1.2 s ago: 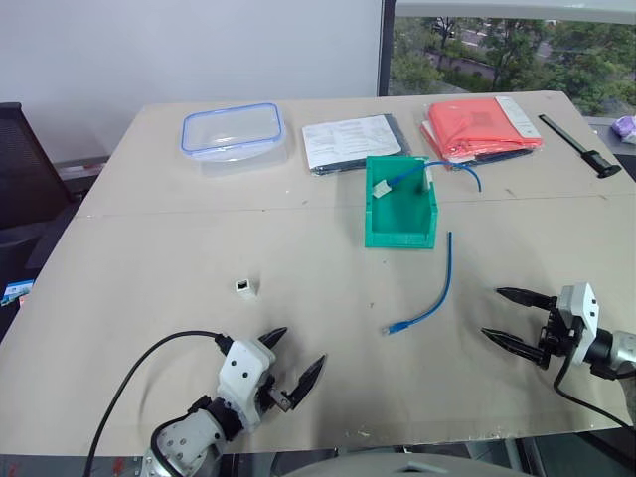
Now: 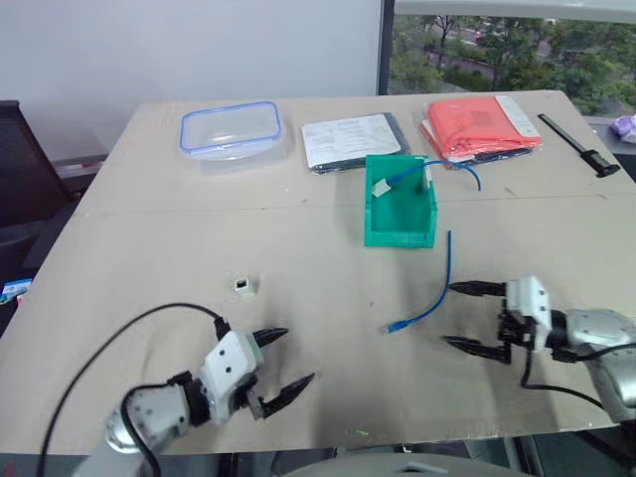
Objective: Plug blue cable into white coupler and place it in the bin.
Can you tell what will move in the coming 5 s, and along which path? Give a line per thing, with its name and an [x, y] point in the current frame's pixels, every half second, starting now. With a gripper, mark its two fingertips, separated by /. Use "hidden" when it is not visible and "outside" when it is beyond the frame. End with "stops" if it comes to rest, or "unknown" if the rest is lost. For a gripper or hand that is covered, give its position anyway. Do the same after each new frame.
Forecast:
blue ethernet cable: [438, 296] [438, 297] [430, 284] [418, 266] [418, 267] [418, 266] [424, 258] [441, 247] [454, 240] [467, 227] [457, 217]
left gripper: [289, 330]/[315, 373] [290, 306]/[308, 357] [292, 287]/[306, 340] [310, 267]/[322, 316] [345, 257]/[353, 293] [360, 269]/[363, 286] [377, 272]/[381, 278] [401, 264]/[404, 268] [390, 249]/[396, 257] [357, 215]/[370, 234] [254, 256]/[293, 261]
right gripper: [447, 286]/[442, 338] [402, 305]/[401, 333] [378, 298]/[378, 306] [386, 266]/[381, 289] [425, 261]/[411, 304] [440, 267]/[422, 307] [429, 264]/[417, 299] [417, 254]/[411, 270] [421, 242]/[418, 248] [434, 228]/[431, 233] [426, 219]/[423, 225]

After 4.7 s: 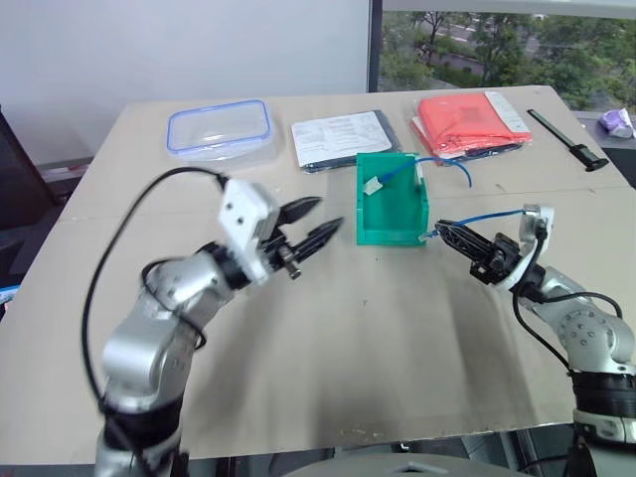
blue ethernet cable: [469, 221] [449, 215] [447, 214] [442, 217] [432, 222] [421, 223] [409, 223] [399, 222] [416, 181] [420, 152] [417, 157]
white coupler: hidden [247, 281] [243, 283] [277, 271] [352, 279] [369, 285] [369, 288] [368, 289] [365, 248] [378, 198] [374, 196]
left gripper: [322, 199]/[344, 218] [209, 295]/[259, 291] [219, 286]/[257, 281] [269, 266]/[292, 266] [355, 273]/[364, 286] [374, 278]/[382, 293] [374, 280]/[383, 296] [373, 282]/[382, 298] [359, 262]/[371, 290] [336, 211]/[359, 233] [321, 211]/[349, 230]
right gripper: [438, 221]/[435, 226] [418, 218]/[415, 224] [411, 219]/[408, 225] [399, 226]/[396, 233] [381, 250]/[379, 259] [374, 261]/[373, 271] [370, 268]/[370, 279] [365, 272]/[366, 283] [367, 225]/[367, 236] [387, 170]/[388, 176] [452, 166]/[431, 185]

